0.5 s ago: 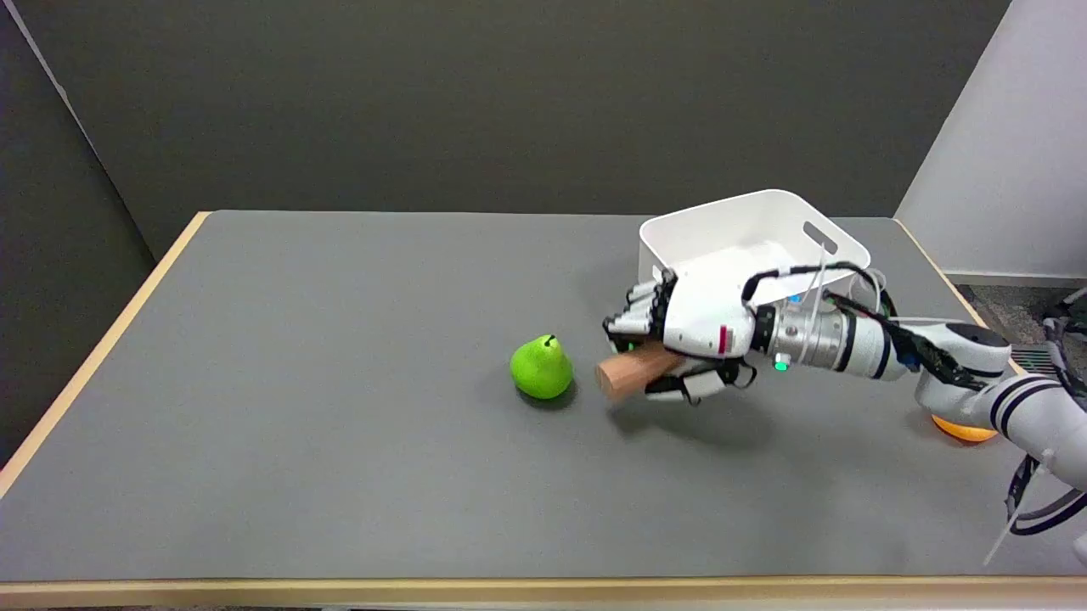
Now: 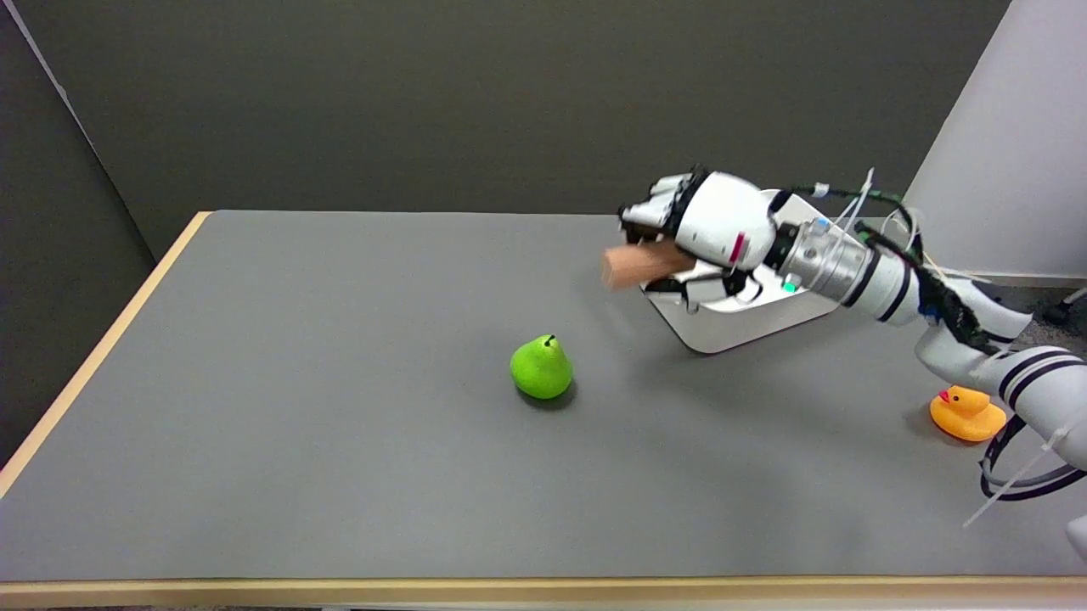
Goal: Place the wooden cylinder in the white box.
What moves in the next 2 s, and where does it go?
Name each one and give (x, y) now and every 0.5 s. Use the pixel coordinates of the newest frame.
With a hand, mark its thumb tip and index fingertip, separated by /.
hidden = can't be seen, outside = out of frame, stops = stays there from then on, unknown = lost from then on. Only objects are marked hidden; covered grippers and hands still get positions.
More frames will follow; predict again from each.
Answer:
wooden cylinder: (652, 261) (717, 202) (773, 236) (750, 251) (728, 265)
five-fingered robot hand: (649, 290)/(632, 238) (708, 229)/(703, 178) (761, 258)/(769, 216) (747, 258)/(749, 196) (733, 258)/(728, 177)

